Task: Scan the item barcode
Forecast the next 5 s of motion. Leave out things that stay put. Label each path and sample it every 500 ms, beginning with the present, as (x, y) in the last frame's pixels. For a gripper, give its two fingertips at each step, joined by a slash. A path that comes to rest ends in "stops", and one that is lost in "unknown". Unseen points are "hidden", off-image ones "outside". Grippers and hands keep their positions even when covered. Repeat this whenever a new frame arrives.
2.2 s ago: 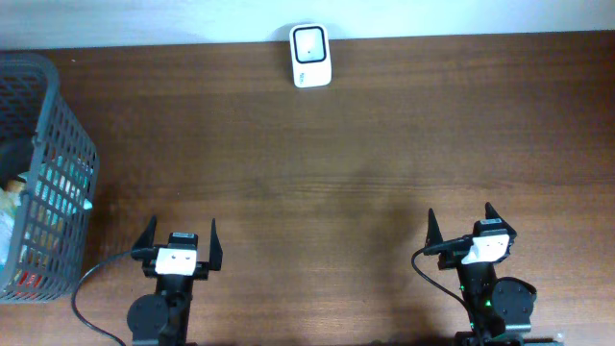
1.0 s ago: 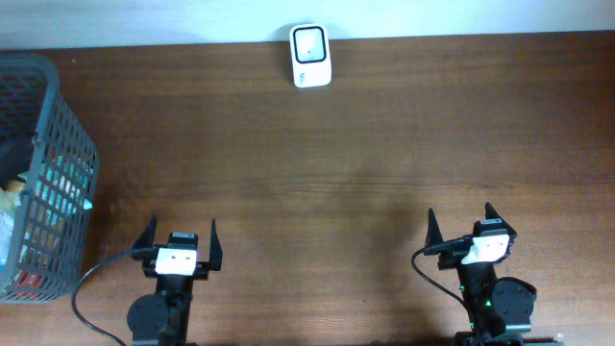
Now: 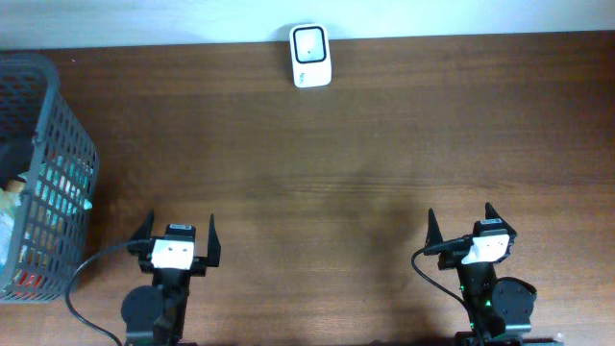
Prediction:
left gripper: (152, 210)/(211, 213) (146, 189)/(209, 194) (156, 160)/(219, 170) (161, 123)/(224, 137) (168, 119)/(230, 137) (158, 102)/(219, 113) (144, 79)/(204, 81) outside outside (0, 147)/(25, 155) (1, 155)/(29, 156)

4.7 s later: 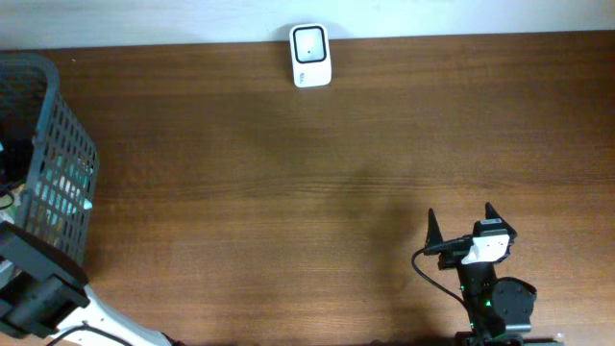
teal wipes packet: (62, 187) (62, 187) (21, 155) (95, 133) (224, 143) (306, 177) (358, 188) (376, 194) stops
left gripper: (0, 149)/(27, 152) (2, 159)/(31, 159) outside outside (219, 111)/(223, 124) (308, 147)/(310, 160) (360, 151)/(361, 173) (271, 74)/(274, 110) outside (2, 139)/(24, 154) (4, 139)/(26, 151)

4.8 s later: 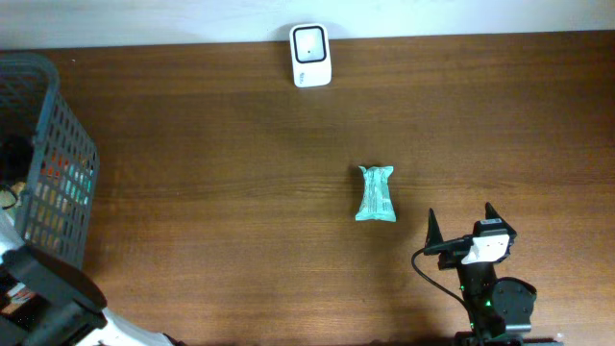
small teal tissue pack: (77, 184) (53, 161) (29, 138) (85, 105) (214, 89) (287, 147) (340, 189) stops
left gripper: (4, 142)/(29, 154) (3, 132)/(20, 147) (2, 121)/(11, 140) (71, 91)/(74, 117) (202, 69)/(203, 102) (288, 127)/(288, 158) (343, 159)/(343, 187) (175, 130)/(185, 149) (2, 128)/(22, 139) (4, 185)/(23, 193) (4, 196)/(23, 204)

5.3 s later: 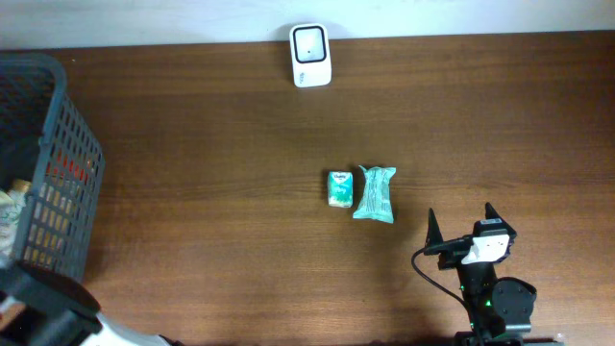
pale yellow snack bag: (8, 221) (110, 92) (237, 155) (288, 181) stops
white tube with gold cap: (10, 223) hidden (10, 223) hidden hidden (10, 223) (10, 223) (10, 223) (10, 223) (67, 173) (139, 111)
left gripper: outside (108, 91)/(117, 130) (248, 139)/(250, 171) (221, 123)/(228, 155) (82, 62)/(102, 101) (0, 154)/(15, 173) (4, 190)/(25, 192) (9, 196)/(30, 199) (8, 195)/(26, 198) (65, 159)/(80, 178) (136, 115)/(149, 154)

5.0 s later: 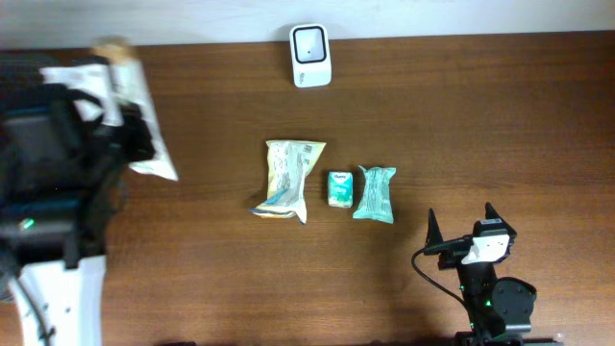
white tube with gold cap: (139, 111) (238, 179) (253, 191) stops
orange spaghetti pack: hidden (54, 221) (54, 221) (54, 221) (54, 221) (54, 221) (48, 217) (26, 175) (43, 85) (111, 128) (180, 170)
left gripper: (136, 115)/(149, 154) (247, 137)/(247, 168) (266, 138)/(266, 166) outside (2, 173)/(24, 187) (17, 192)/(42, 199) (19, 194)/(43, 199) (7, 162)/(33, 167) (31, 83)/(60, 90) (90, 89)/(110, 110) (149, 95)/(160, 130)

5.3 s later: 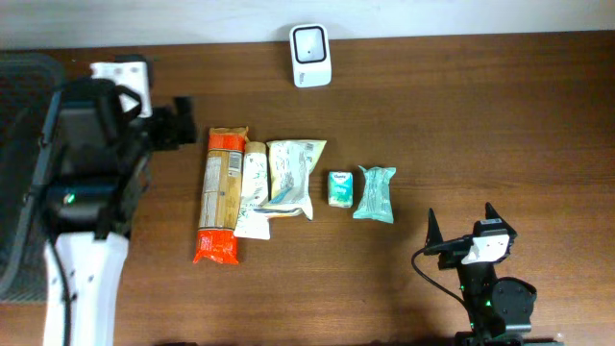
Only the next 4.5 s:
teal wipes packet: (375, 194) (375, 194) (375, 194) (375, 194) (375, 194) (375, 194) (374, 194) (368, 191) (365, 190) (364, 185)
left gripper: (184, 98)/(190, 141) (157, 107)/(163, 150) (130, 116)/(137, 159) (119, 119)/(126, 162) stops
right gripper: (430, 209)/(487, 203) (430, 209)/(487, 203) (430, 209)/(487, 203) (429, 208)/(486, 201) (418, 203)/(471, 190) (397, 182)/(440, 169) (379, 170)/(414, 170) (366, 178)/(397, 181) (362, 169)/(393, 172) (362, 150)/(395, 152)

